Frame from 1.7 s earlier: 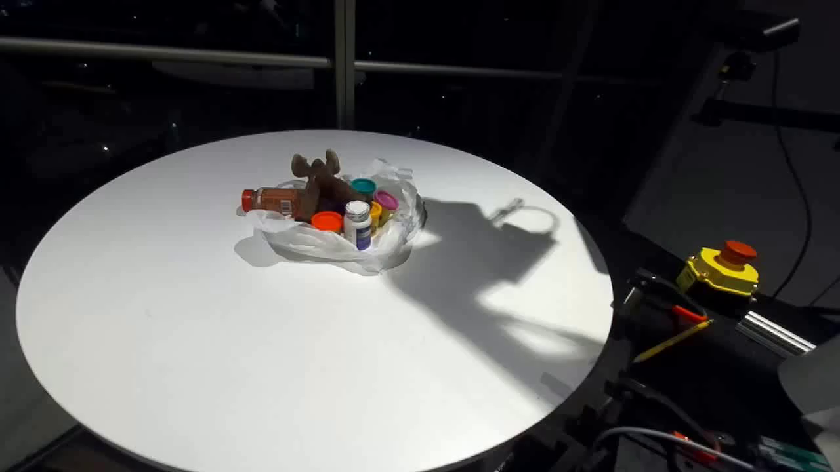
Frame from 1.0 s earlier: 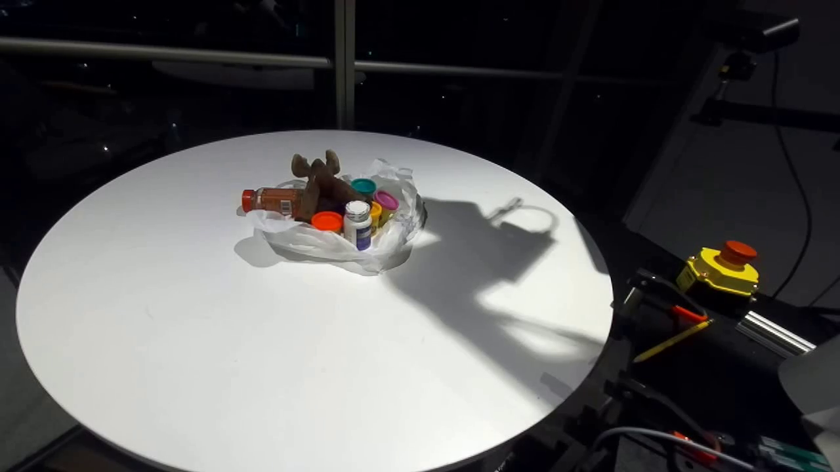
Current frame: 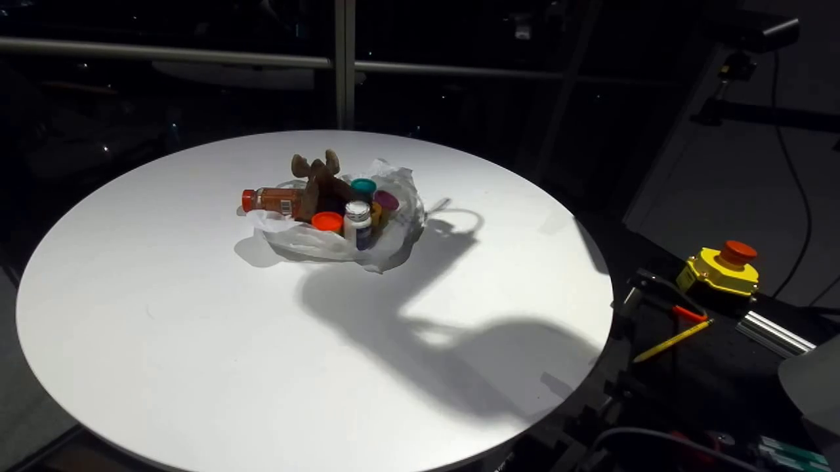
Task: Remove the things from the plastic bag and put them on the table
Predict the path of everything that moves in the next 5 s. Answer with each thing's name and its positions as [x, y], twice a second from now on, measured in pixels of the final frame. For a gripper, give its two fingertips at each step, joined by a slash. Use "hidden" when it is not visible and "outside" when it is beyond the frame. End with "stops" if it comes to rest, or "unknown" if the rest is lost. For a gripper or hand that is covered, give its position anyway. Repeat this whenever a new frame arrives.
white pill bottle: [357, 226] [357, 226] [357, 226] [357, 226] [357, 226] [357, 226] [357, 226] [358, 226] [371, 190] [420, 181] [480, 185]
gripper: [548, 55]/[525, 61] [432, 118]/[392, 130] [370, 154]/[326, 164] [372, 166]/[328, 177] [370, 200]/[326, 216] [376, 203]/[335, 223] [378, 201]/[338, 221] [370, 213]/[349, 224] [376, 187]/[355, 197] [453, 135]/[433, 142] [491, 172]/[474, 180]

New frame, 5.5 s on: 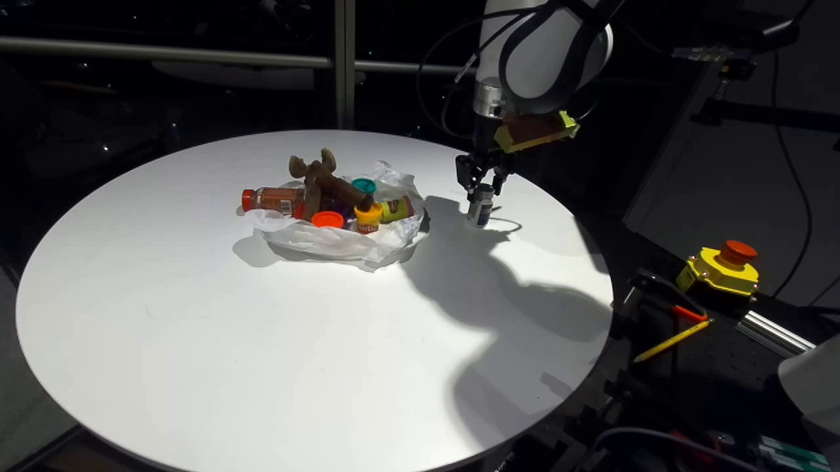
orange Play-Doh tub: [369, 218] [369, 218] [369, 218] [369, 218] [369, 217] [370, 216] [389, 190] [411, 167] [456, 216] [466, 239] [465, 241]
gripper: [494, 193]/[472, 201] [470, 153]/[435, 165] [407, 166]/[370, 179] [400, 202]/[366, 219] [391, 211]/[359, 228] [379, 210]/[357, 221] [382, 187]/[363, 196] [417, 156]/[399, 167] [461, 208]/[444, 221] [472, 233]/[455, 245] [452, 186]/[419, 204]

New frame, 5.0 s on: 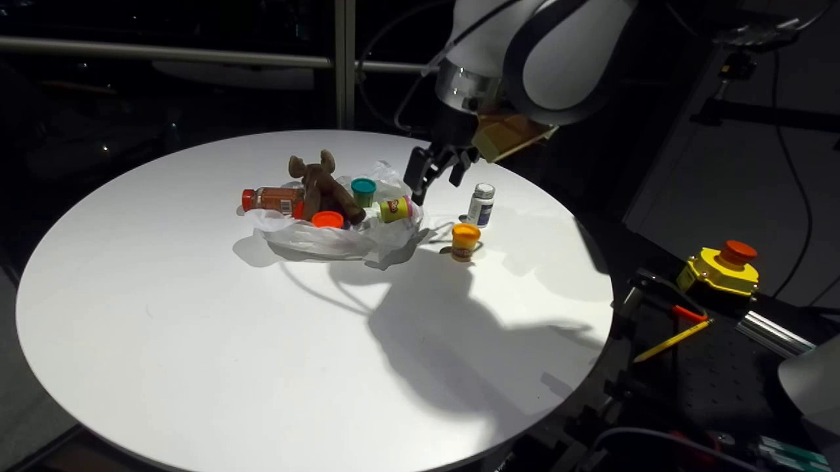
teal-lidded Play-Doh tub: [364, 193] [364, 193] [364, 193] [364, 193] [364, 193] [362, 192] [364, 182] [386, 160] [430, 173] [438, 187] [444, 197]
gripper: [452, 186]/[419, 204] [416, 164]/[380, 179] [402, 185]/[365, 196] [390, 182]/[353, 190] [378, 178]/[340, 186] [375, 193]/[349, 199] [371, 186]/[349, 191] [397, 152]/[376, 156] [441, 175]/[422, 178] [455, 194]/[433, 199] [437, 138]/[401, 140]

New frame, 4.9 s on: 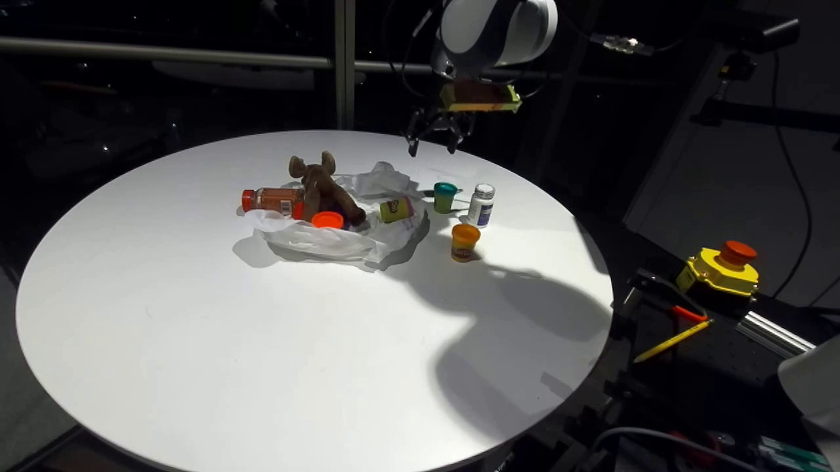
brown plush moose: [324, 190] [324, 190] [324, 190] [324, 190] [322, 171] [322, 162] [335, 230] [347, 284] [357, 309] [360, 316] [360, 316]
gripper: [448, 151]/[413, 155] [393, 142]/[352, 144] [349, 172]/[306, 178] [333, 188]/[304, 195] [327, 173]/[318, 175] [314, 118]/[306, 119] [315, 168]/[307, 171] [377, 277]/[370, 288] [393, 230]/[376, 258] [351, 158]/[332, 181] [290, 184]/[275, 216]

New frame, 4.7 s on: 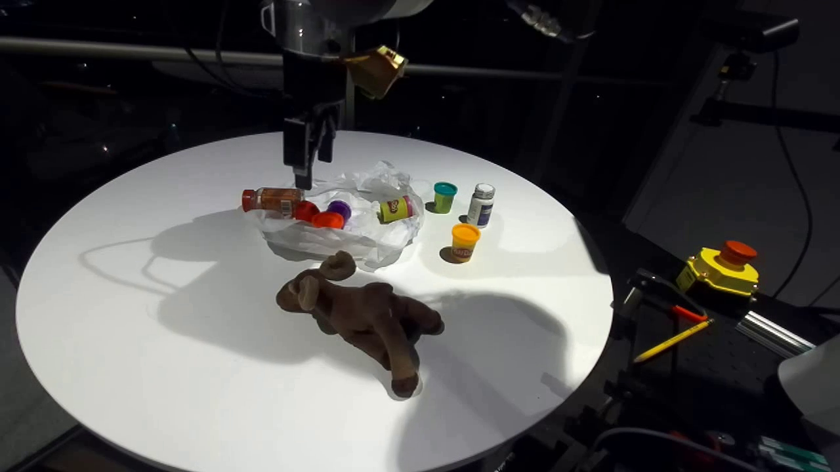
red-capped spice jar: [274, 202] [274, 202] [274, 202] [274, 202] [274, 202] [269, 178] [264, 149] [287, 125] [331, 127] [396, 153] [457, 209]
gripper: [326, 160]/[307, 186] [286, 188]/[272, 221] [289, 158]/[275, 187] [300, 172]/[288, 200] [296, 185]/[283, 211] [293, 196]/[286, 209] [284, 151]/[276, 164] [307, 123]/[300, 135] [341, 124]/[335, 137] [414, 146]/[411, 161] [476, 207]/[480, 227]

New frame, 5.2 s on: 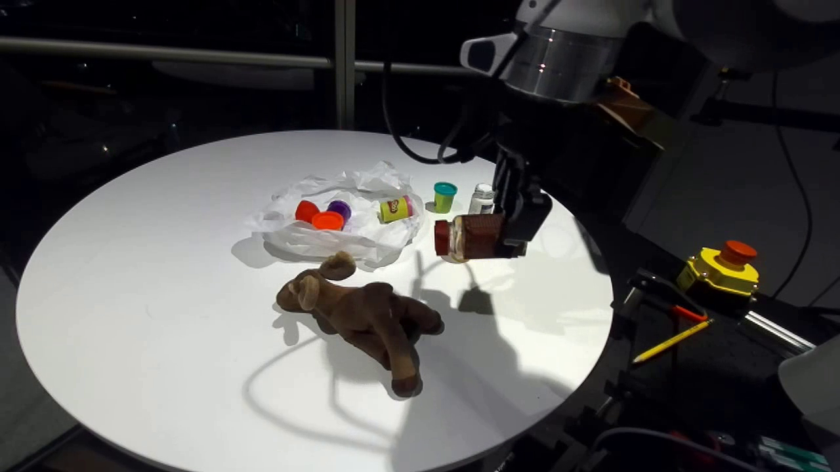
red-capped spice jar: [479, 236] [469, 258] [462, 277] [455, 295] [451, 297] stops
gripper: [495, 231]/[501, 254] [490, 255]/[492, 280] [484, 265]/[480, 289] [473, 292]/[468, 316] [459, 269]/[447, 307] [435, 201]/[415, 237] [408, 182]/[388, 215] [389, 180]/[382, 211] [391, 193]/[396, 222] [386, 196]/[391, 224] [385, 190]/[388, 218]

